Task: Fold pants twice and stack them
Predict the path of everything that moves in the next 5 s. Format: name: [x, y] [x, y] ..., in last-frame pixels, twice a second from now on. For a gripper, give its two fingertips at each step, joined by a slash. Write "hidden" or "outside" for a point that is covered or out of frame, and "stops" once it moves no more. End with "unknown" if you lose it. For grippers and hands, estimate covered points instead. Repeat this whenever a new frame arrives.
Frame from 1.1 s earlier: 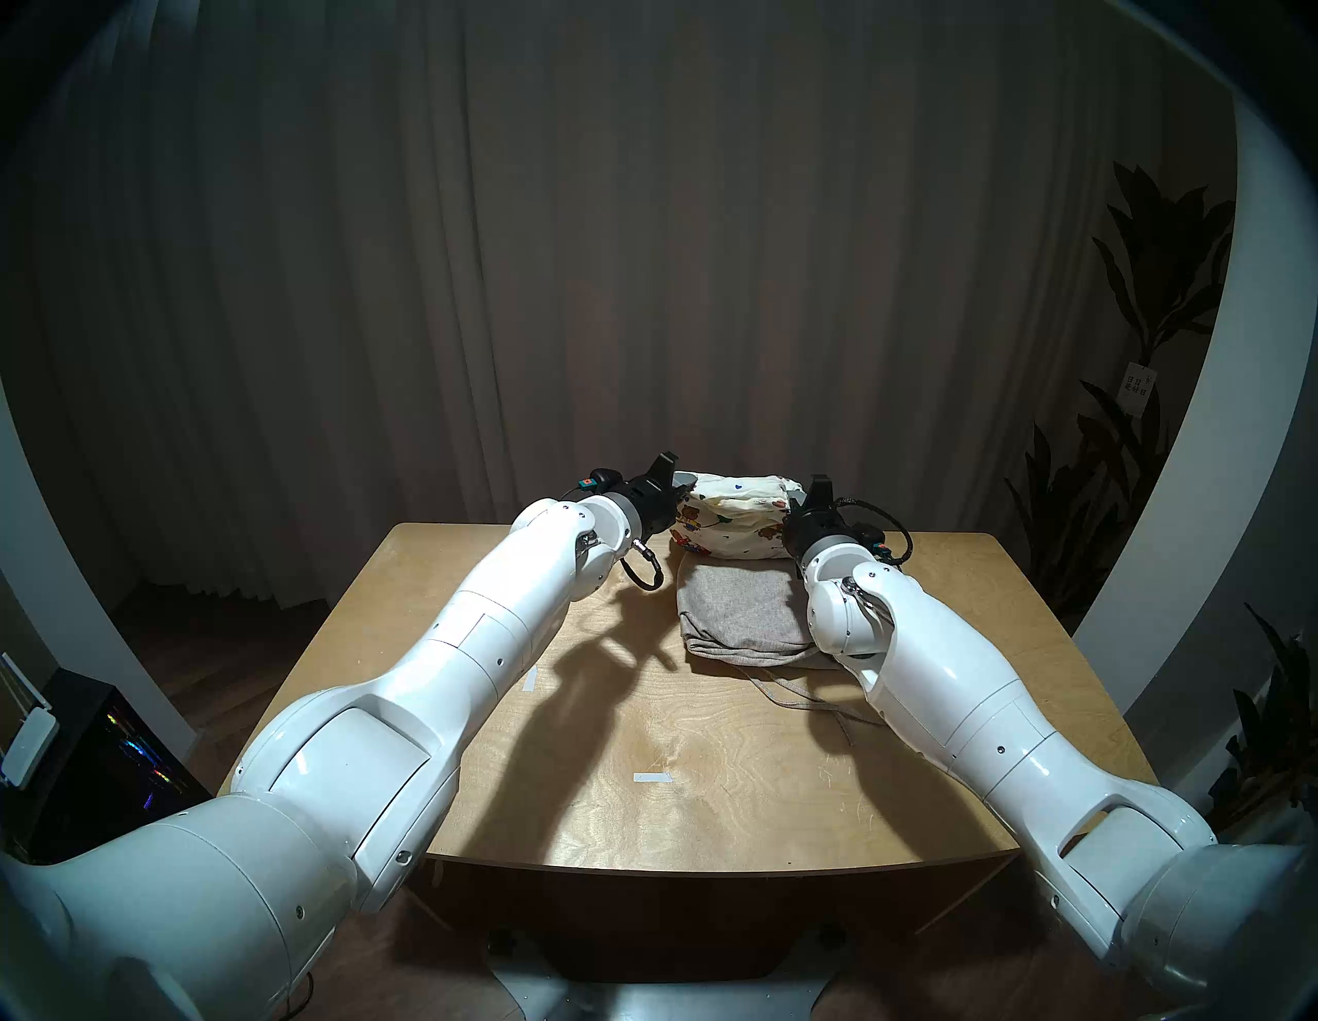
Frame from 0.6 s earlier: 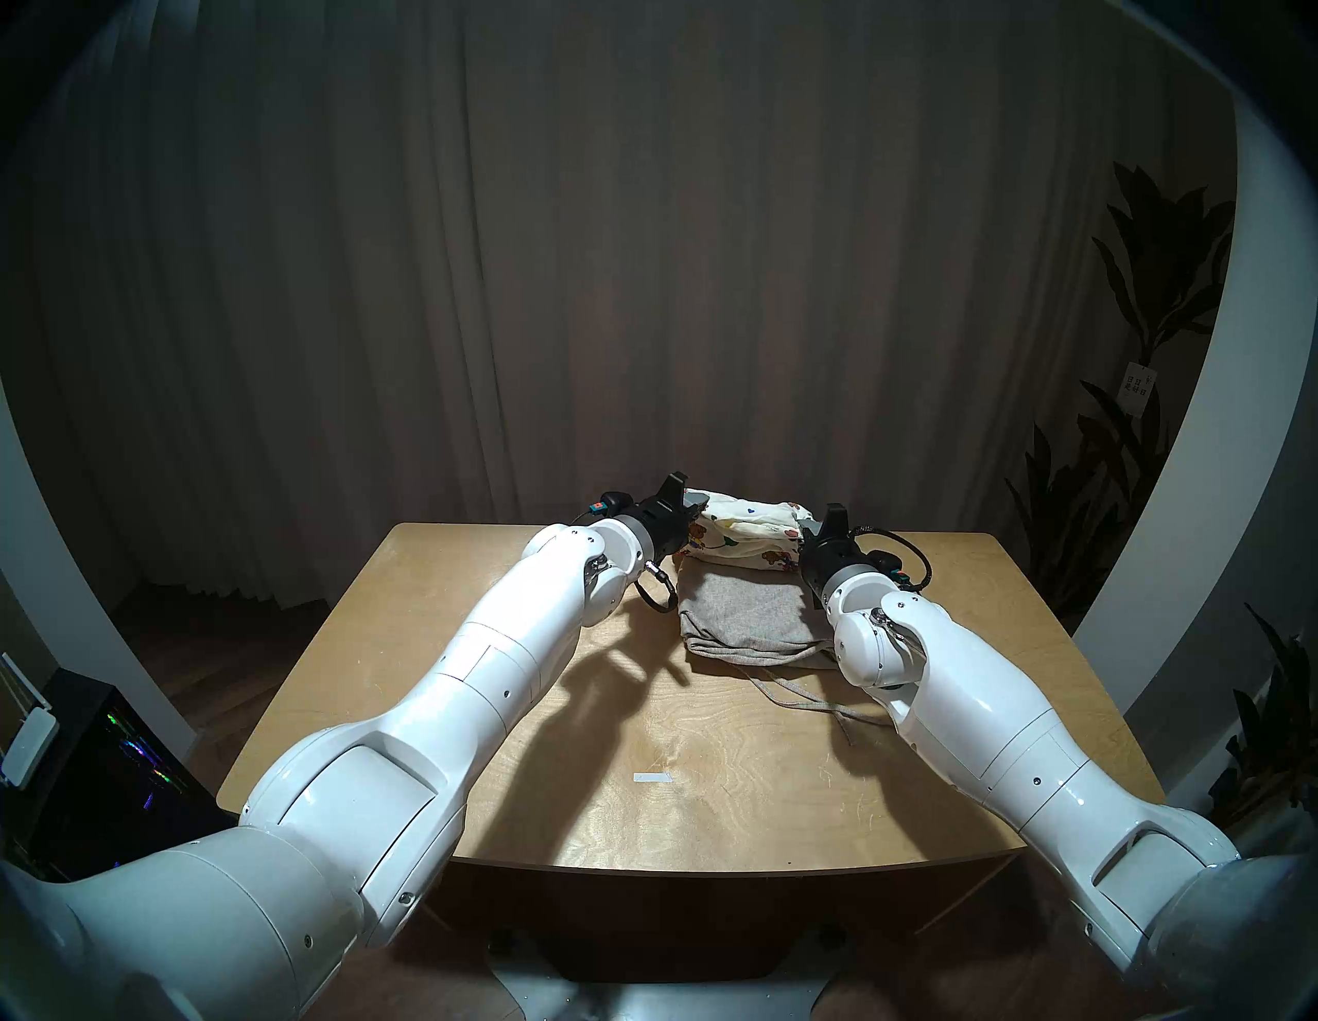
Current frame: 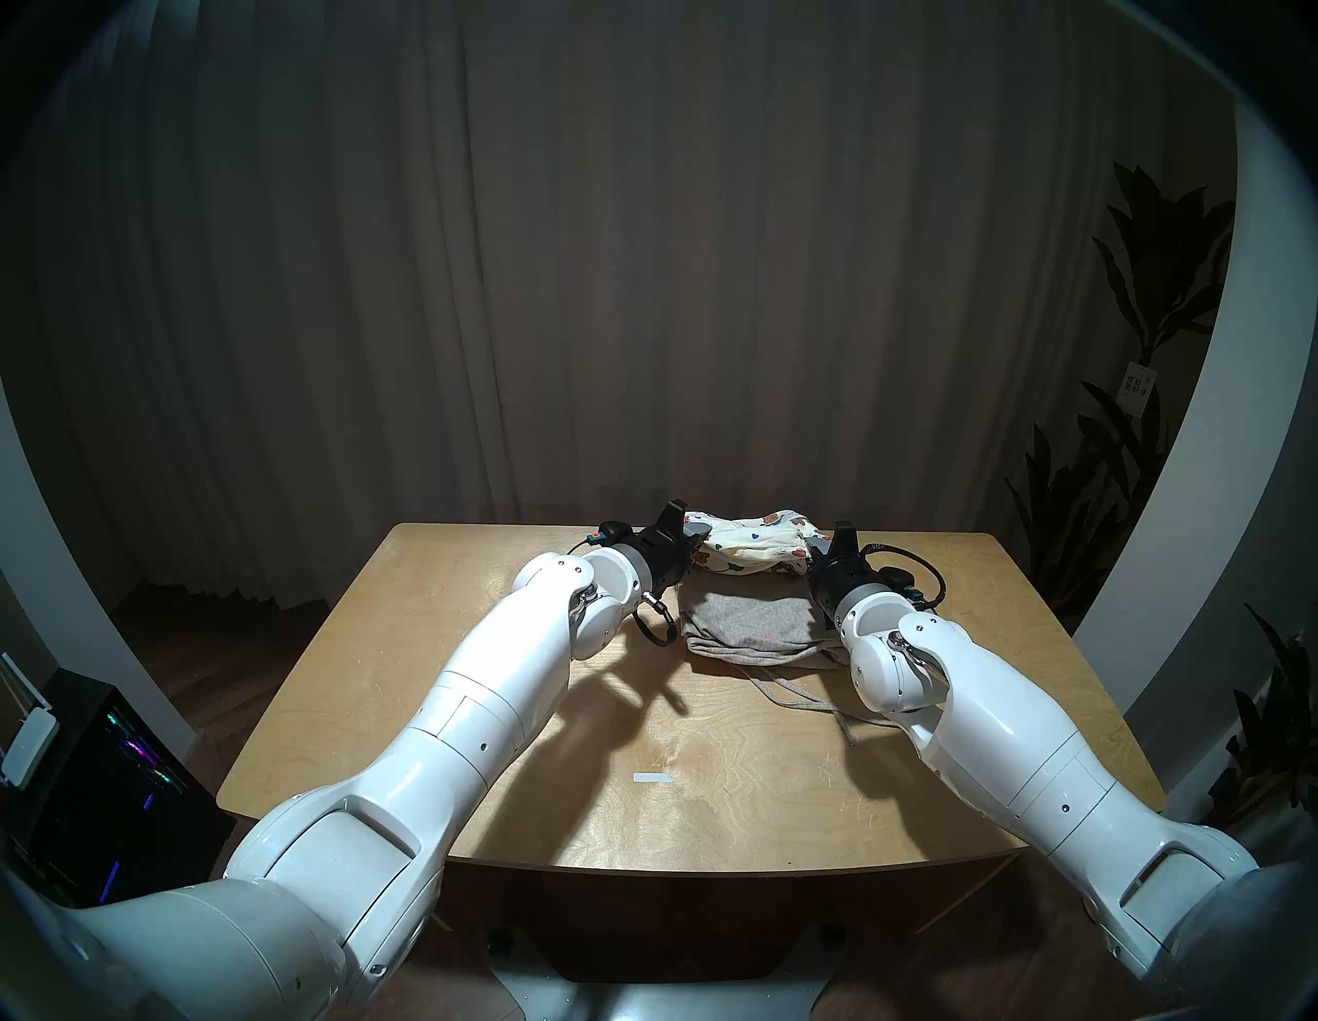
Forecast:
cream bear-print shorts: [752, 541] [762, 552] [765, 560] [768, 569] stops
robot's left gripper: [712, 531]/[712, 530] [719, 558]/[719, 557] [726, 586]/[726, 584] [728, 597]/[731, 591] [712, 624]/[733, 574] [695, 618]/[721, 570] [601, 600]/[643, 566] [508, 580]/[562, 567] [473, 550]/[529, 553] [436, 523]/[491, 528] [450, 519]/[502, 526]
robot's right gripper: [805, 540]/[805, 538] [817, 565]/[817, 563] [823, 601]/[823, 600] [827, 606]/[827, 605] [846, 624]/[845, 613] [871, 648]/[867, 594] [917, 592]/[912, 540] [950, 547]/[933, 504] [937, 523]/[908, 493] [926, 515]/[892, 492] [927, 502]/[889, 487]

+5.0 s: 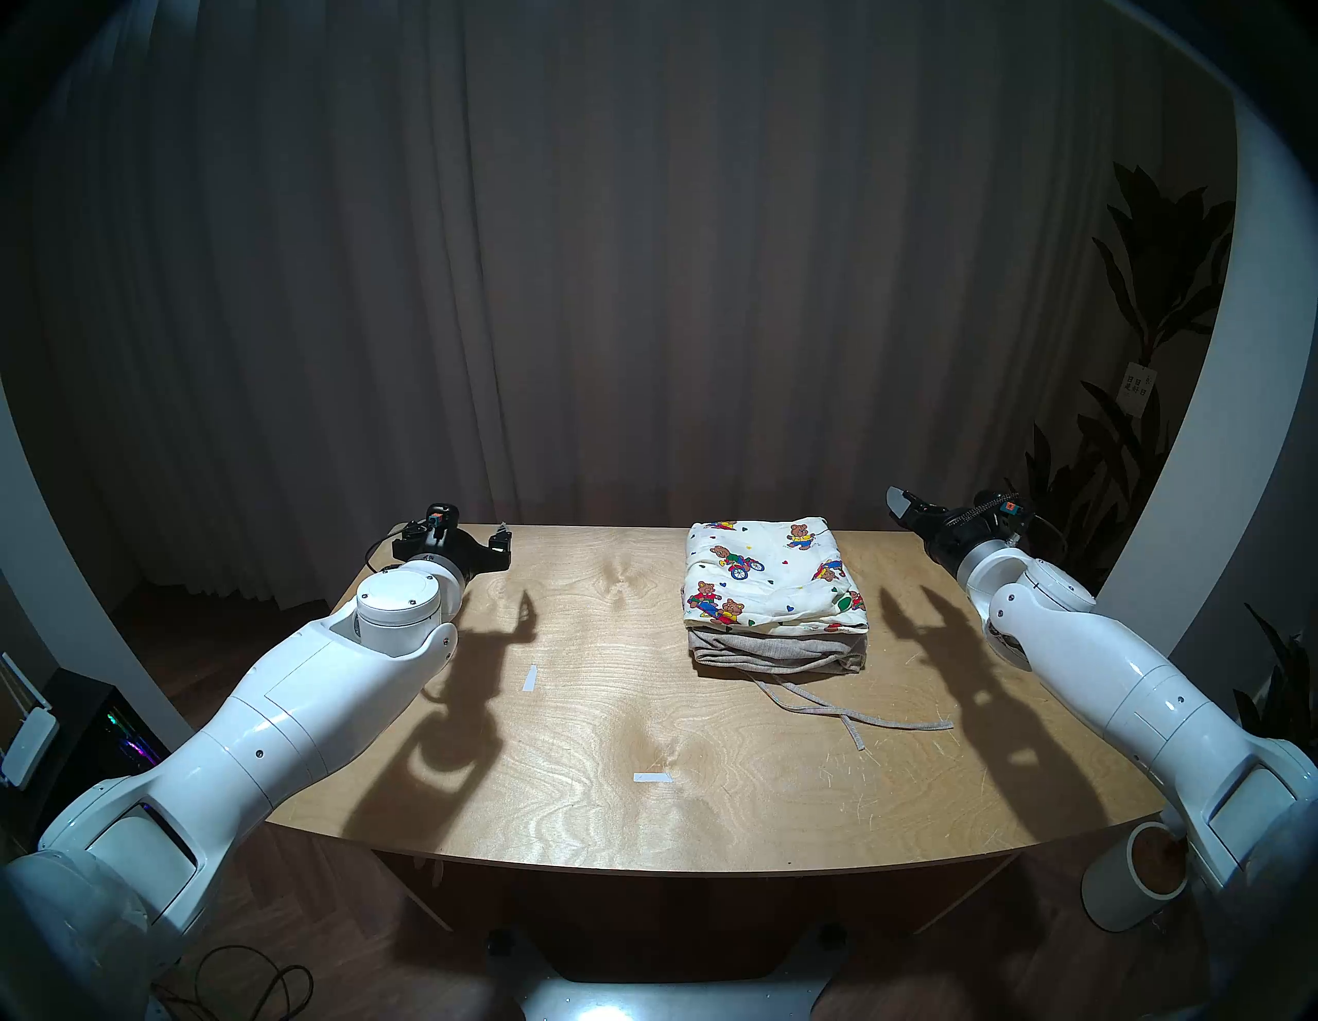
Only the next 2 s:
robot's left gripper: [450, 519]/[502, 526] [456, 505]/[506, 510] [454, 503]/[502, 505] [467, 498]/[513, 502] [468, 498]/[514, 502]

